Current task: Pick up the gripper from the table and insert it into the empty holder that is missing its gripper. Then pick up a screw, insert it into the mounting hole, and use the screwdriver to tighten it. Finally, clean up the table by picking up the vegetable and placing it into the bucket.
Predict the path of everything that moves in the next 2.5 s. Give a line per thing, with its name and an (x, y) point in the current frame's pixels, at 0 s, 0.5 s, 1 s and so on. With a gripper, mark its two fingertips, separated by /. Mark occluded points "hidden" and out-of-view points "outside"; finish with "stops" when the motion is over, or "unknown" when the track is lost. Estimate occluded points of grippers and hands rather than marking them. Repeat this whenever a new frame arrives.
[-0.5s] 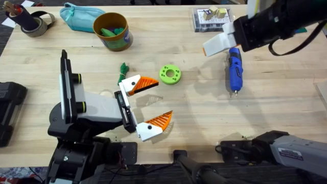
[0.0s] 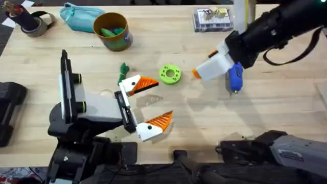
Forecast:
left gripper: (158, 83)/(172, 111) (166, 96)/(166, 97) stops
right gripper: (194, 73)/(208, 57) (192, 76)/(205, 58) (213, 62)/(236, 55) (235, 49)/(266, 52) (229, 56)/(255, 61) (221, 64)/(244, 69)

